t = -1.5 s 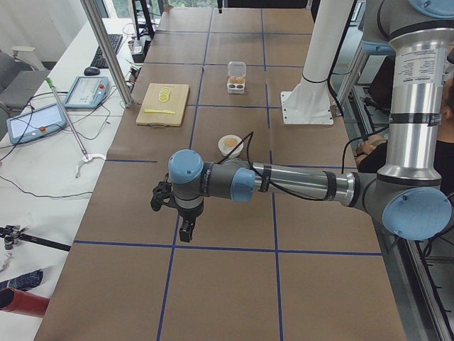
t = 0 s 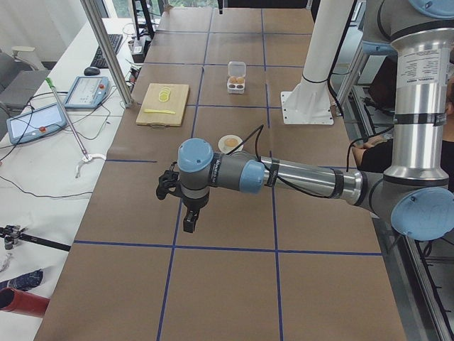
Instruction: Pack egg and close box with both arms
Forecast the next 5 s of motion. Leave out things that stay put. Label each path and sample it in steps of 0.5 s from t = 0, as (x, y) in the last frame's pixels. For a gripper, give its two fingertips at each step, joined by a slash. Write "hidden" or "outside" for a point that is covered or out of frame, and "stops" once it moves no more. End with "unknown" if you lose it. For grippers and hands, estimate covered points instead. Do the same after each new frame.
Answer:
robot's left gripper: (192, 229)/(200, 205) (192, 227)/(202, 204) (197, 212)/(207, 190) (213, 178)/(219, 158) (221, 157)/(222, 138) (225, 145)/(224, 129) (229, 148)/(228, 135) (233, 149)/(231, 137) stops

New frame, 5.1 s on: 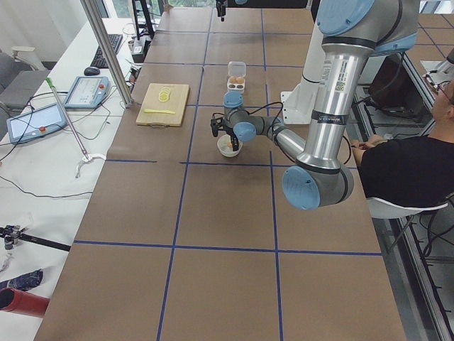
brown egg: (230, 145) (229, 137) (227, 128) (226, 119) (232, 88) (233, 83) (233, 81) (233, 82) (233, 84) hidden hidden
robot's left gripper: (235, 151)/(234, 141) (235, 150)/(234, 143) (234, 145)/(233, 138) (231, 126)/(229, 119) (237, 97)/(235, 90) (241, 81)/(238, 75) (240, 82)/(237, 75) (238, 84)/(236, 77) (238, 85)/(236, 77) (239, 87)/(235, 73) (229, 88)/(226, 74)

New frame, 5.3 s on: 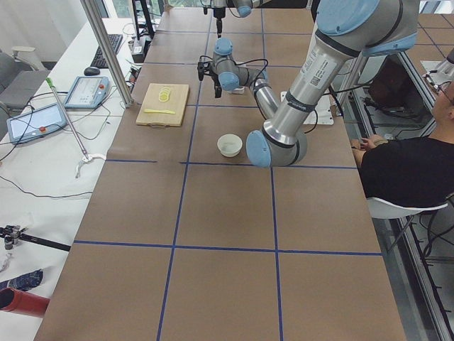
robot's left gripper: (217, 98)/(216, 83) (195, 115)/(198, 100) (189, 120)/(193, 105) (184, 142)/(191, 127) (181, 177)/(192, 161) (181, 219)/(196, 200) (191, 239)/(199, 215) (206, 250)/(211, 225) (213, 251)/(219, 226) (217, 250)/(222, 225) (218, 250)/(222, 225)
robot's right gripper: (221, 40)/(220, 36) (233, 72)/(234, 67) (238, 83)/(240, 77) (230, 66)/(233, 62) (216, 35)/(220, 33) (218, 13)/(218, 8) (230, 9)/(228, 4) stops

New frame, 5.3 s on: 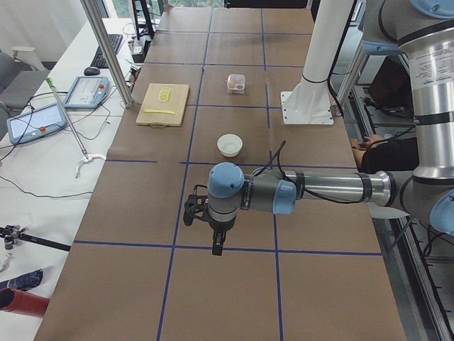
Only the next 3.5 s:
robot's left gripper: (218, 251)/(222, 225) (217, 249)/(221, 224) (215, 249)/(221, 223) (208, 249)/(213, 224) (206, 245)/(212, 220) (209, 245)/(214, 220) (212, 240)/(216, 215) (219, 243)/(223, 218)

